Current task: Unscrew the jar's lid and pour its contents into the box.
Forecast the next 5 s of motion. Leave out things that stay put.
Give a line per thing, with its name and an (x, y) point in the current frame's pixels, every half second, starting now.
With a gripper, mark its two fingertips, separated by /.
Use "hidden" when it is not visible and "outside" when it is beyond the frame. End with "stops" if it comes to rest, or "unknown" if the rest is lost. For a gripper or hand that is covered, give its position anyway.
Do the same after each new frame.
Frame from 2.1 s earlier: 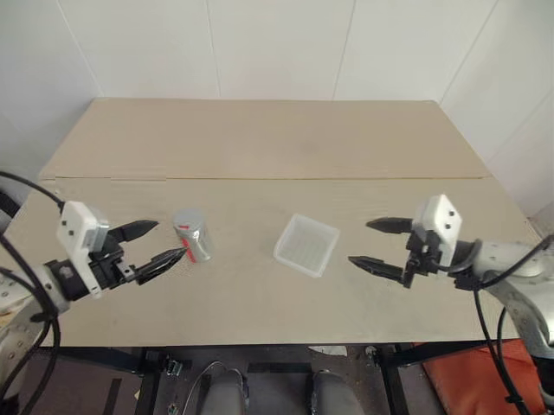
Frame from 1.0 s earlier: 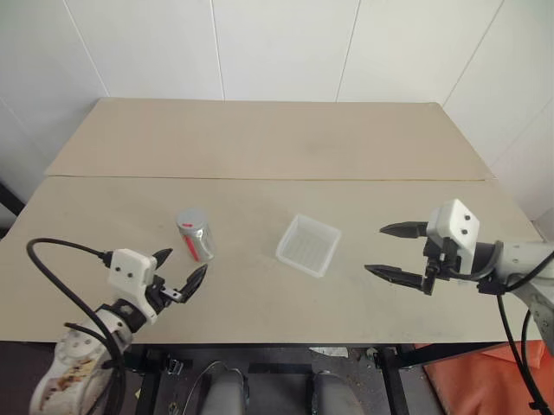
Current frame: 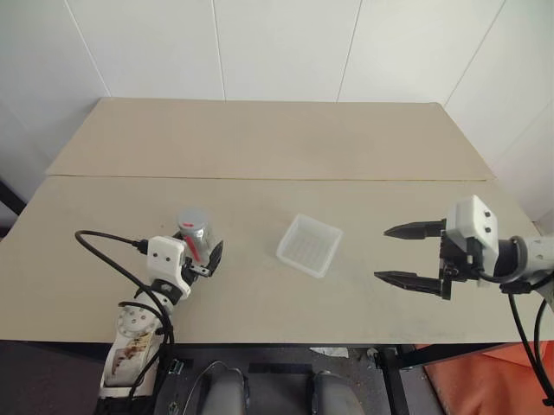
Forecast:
silver can-shaped jar: (196, 238) (196, 238) (199, 237) (208, 207) (226, 187) (249, 187) (259, 188) (259, 199) (245, 201) (236, 192) (240, 190)
grey lid with red mark: (191, 220) (191, 220) (196, 219) (202, 181) (220, 157) (245, 159) (256, 160) (257, 172) (242, 174) (233, 165) (238, 162)
left gripper: (184, 229)/(222, 240) (185, 218)/(224, 226) (188, 216)/(222, 222) (214, 186)/(230, 199) (244, 168)/(250, 186) (266, 172)/(272, 191) (276, 174)/(282, 195) (276, 186)/(282, 209) (266, 187)/(268, 211) (261, 176)/(259, 198) (264, 175)/(264, 196)
right gripper: (383, 233)/(374, 273) (383, 234)/(374, 275) (381, 229)/(372, 270) (337, 180)/(325, 223) (292, 147)/(277, 187) (264, 141)/(249, 176) (247, 147)/(238, 171) (239, 158)/(241, 189) (240, 152)/(245, 191) (252, 138)/(242, 177) (235, 141)/(219, 173)

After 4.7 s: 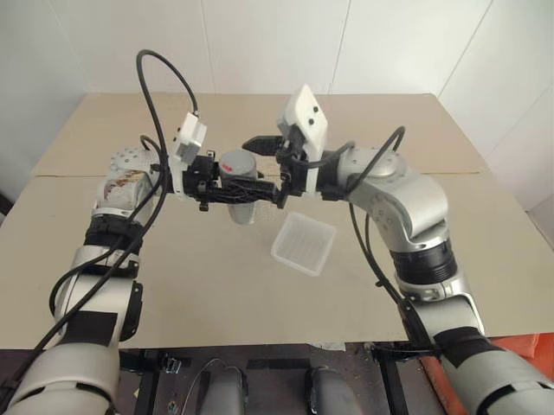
right gripper: (241, 145)/(227, 181) (232, 138)/(214, 169) (241, 142)/(222, 174) (276, 140)/(257, 169) (286, 136)/(267, 166) (268, 139)/(250, 171) (250, 143)/(233, 175) (276, 142)/(258, 173) (276, 145)/(257, 178) (252, 144)/(232, 178) (248, 146)/(227, 179)

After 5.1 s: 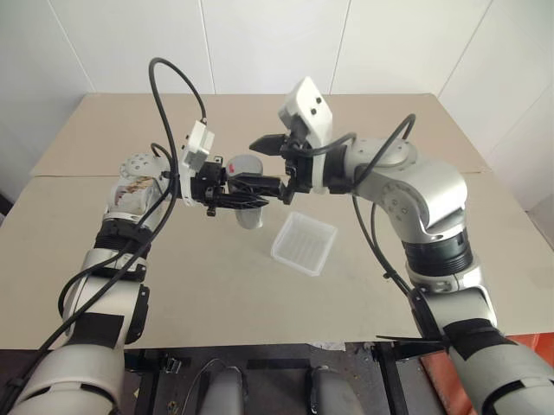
silver can-shaped jar: (247, 195) (247, 195) (247, 195) (247, 194) (247, 193) (246, 195) (260, 195) (319, 164) (316, 203) (314, 180) (271, 179)
grey lid with red mark: (244, 169) (244, 169) (244, 169) (249, 157) (262, 129) (363, 209) (390, 250) (397, 259) stops
small brown nut: hidden hidden hidden hidden hidden hidden hidden hidden (301, 258) (306, 231) (301, 231)
left gripper: (269, 180)/(269, 202) (269, 180)/(269, 202) (269, 180)/(269, 202) (270, 180)/(269, 202) (271, 179)/(270, 202) (270, 181)/(268, 204) (282, 182)/(281, 206) (339, 166)/(346, 172) (332, 206)/(338, 215) (332, 180)/(338, 183) (273, 168)/(292, 175)
right gripper: (248, 147)/(228, 179) (250, 148)/(228, 180) (248, 149)/(227, 181) (250, 142)/(232, 168) (261, 115)/(245, 137) (359, 200)/(347, 211) (386, 235)/(366, 255) (363, 223)/(348, 248) (363, 207)/(346, 230) (362, 211)/(345, 233) (360, 211)/(344, 236)

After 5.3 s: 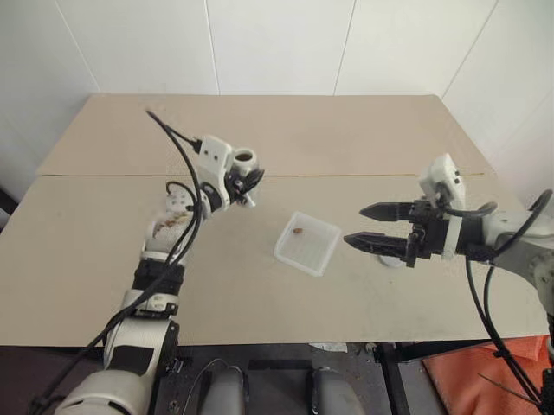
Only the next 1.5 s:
silver can-shaped jar: (245, 178) (250, 202) stops
left gripper: (237, 161)/(264, 169) (242, 185)/(270, 195) (238, 194)/(265, 212) (209, 209)/(224, 243)
right gripper: (359, 212)/(344, 238) (359, 211)/(343, 240) (358, 212)/(343, 241) (366, 222)/(352, 253)

